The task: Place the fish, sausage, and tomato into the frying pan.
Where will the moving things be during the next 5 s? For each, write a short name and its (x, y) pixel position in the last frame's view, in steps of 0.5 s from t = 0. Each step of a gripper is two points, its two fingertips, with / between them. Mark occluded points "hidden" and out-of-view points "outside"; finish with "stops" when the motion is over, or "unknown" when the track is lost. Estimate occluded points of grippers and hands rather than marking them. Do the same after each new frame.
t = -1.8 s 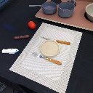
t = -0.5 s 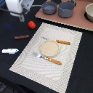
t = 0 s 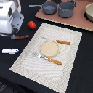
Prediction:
white and blue toy fish: (10, 51) (10, 51) (10, 51) (10, 51) (10, 51) (10, 51) (10, 52) (11, 51) (18, 41) (28, 22) (37, 4)
gripper: (14, 33)/(18, 23) (7, 44)/(11, 33) (5, 50)/(8, 39) (5, 52)/(9, 41) (8, 54)/(11, 43) (9, 55)/(12, 44) (9, 53)/(11, 47) (10, 52)/(11, 48) (16, 41)/(18, 37) (27, 20)/(28, 17) (37, 3)/(37, 0)

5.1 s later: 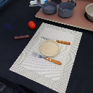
white and blue toy fish: (39, 2) (43, 1) (46, 0) (49, 6) (50, 8) stops
gripper: (39, 1)/outside outside outside (49, 0)/outside (49, 2)/outside (44, 6)/outside (38, 14)/(38, 7) (28, 24)/(31, 15) (20, 36)/(23, 26) (20, 39)/(23, 30) (20, 41)/(23, 32)

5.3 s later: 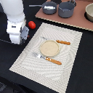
brown sausage: (22, 37) (22, 39) (27, 33) (35, 18) hidden hidden hidden (51, 4) (50, 8) (50, 8) (50, 8)
gripper: (20, 41)/(23, 33) (21, 38)/(22, 36) (26, 33)/(26, 32) (35, 18)/(35, 16) (42, 1)/(42, 0) outside outside (51, 1)/(51, 0) (52, 2)/outside outside outside

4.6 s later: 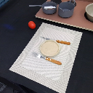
red tomato: (32, 25) (32, 25) (32, 25) (32, 25) (32, 25) (32, 25) (32, 25) (32, 25) (34, 24) (35, 21) (38, 9)
gripper: outside (41, 1)/outside (34, 8)/(37, 1) (28, 12)/(34, 5) (25, 14)/(35, 9) (28, 20)/(36, 15) (29, 26)/(37, 21) (29, 28)/(37, 23) (32, 27)/(37, 23) (33, 23)/(37, 20) (34, 12)/(39, 8)

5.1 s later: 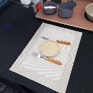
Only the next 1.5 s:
red tomato: (39, 6) hidden hidden (53, 0)
gripper: (36, 9)/(41, 5) outside outside (51, 0)/outside

